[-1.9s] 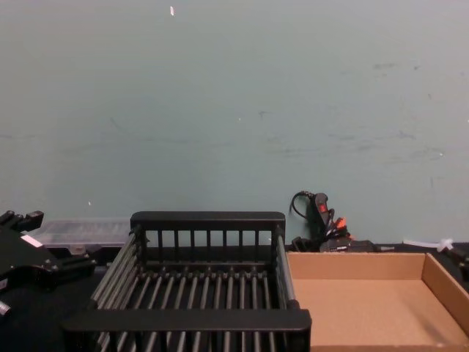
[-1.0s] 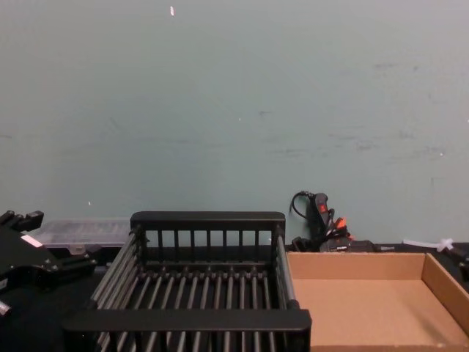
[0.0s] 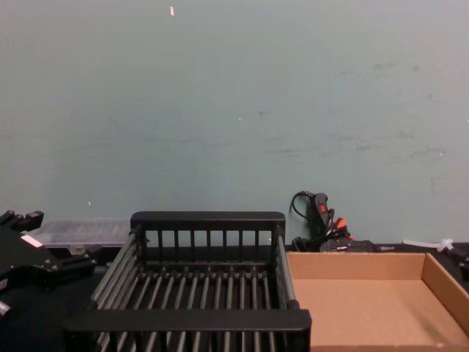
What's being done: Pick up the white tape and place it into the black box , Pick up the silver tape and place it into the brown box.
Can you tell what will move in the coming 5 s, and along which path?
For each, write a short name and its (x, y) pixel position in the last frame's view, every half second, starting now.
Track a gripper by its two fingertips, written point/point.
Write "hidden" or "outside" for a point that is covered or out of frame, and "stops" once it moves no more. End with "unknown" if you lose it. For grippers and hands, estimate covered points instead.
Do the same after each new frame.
robot's right gripper: (455, 246)/outside (455, 246)/outside (455, 246)/outside (454, 245)/outside (448, 246)/outside (434, 260)/outside (429, 312)/outside outside outside outside outside

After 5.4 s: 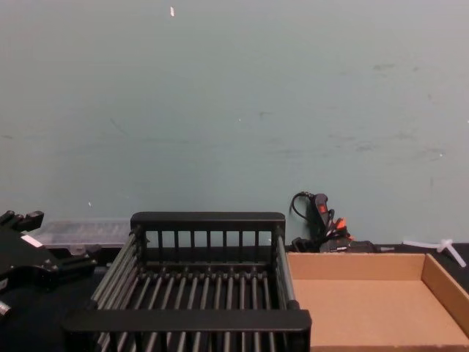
silver tape roll: hidden hidden hidden hidden hidden (419, 321) (396, 289) (375, 267) (366, 283) (377, 294) (383, 300)
robot's right gripper: outside outside outside outside outside (427, 292)/(436, 288) (406, 249)/(414, 246) (381, 243)/(388, 240) (372, 258)/(380, 256) (366, 258)/(383, 253) (355, 262)/(392, 249)

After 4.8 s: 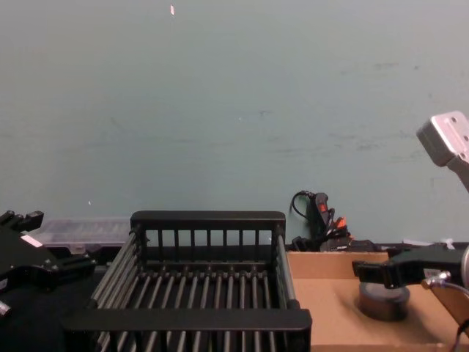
robot's right gripper: (358, 260)/(389, 251) (351, 263)/(397, 248) (351, 262)/(397, 247) (365, 253)/(411, 236) (378, 291)/(422, 261) outside/(401, 326) outside outside outside outside outside

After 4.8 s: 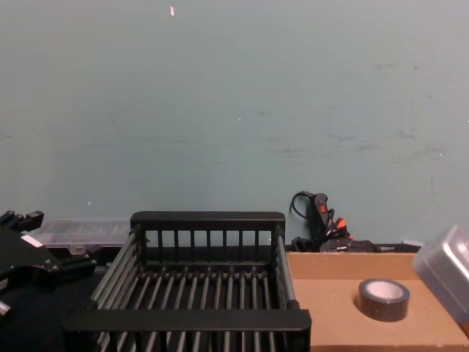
white tape roll: hidden hidden hidden hidden hidden hidden hidden hidden hidden (286, 337) (273, 281)
robot's right gripper: outside outside outside outside outside outside outside outside outside (307, 323)/(311, 318) (291, 231)/(296, 227)

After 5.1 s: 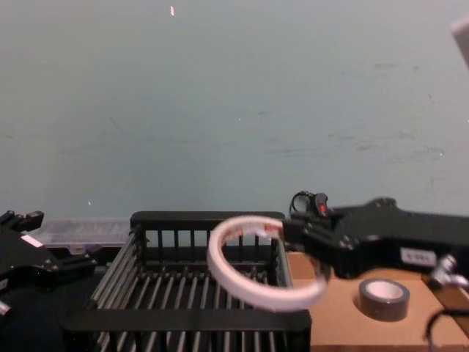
white tape roll: (268, 263) (245, 225) (226, 241) (224, 261) (225, 268) (230, 308) (232, 318) stops
robot's right gripper: (286, 218)/(291, 214) (267, 192)/(272, 189) (246, 211)/(252, 209) (244, 231)/(249, 229) (246, 237)/(251, 234) (235, 240)/(256, 229) (224, 246)/(265, 224) (222, 246)/(268, 222) (253, 205)/(300, 187) (335, 175)/(383, 161) (400, 220)/(450, 207)

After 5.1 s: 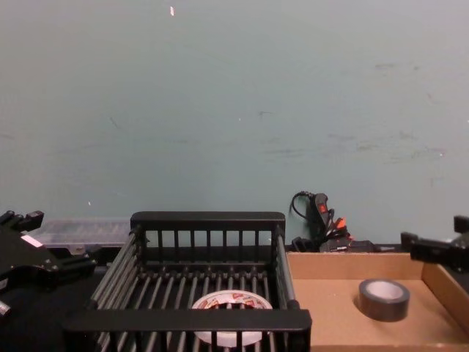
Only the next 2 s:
robot's right gripper: (405, 230)/(455, 217) (408, 246)/(458, 233) stops

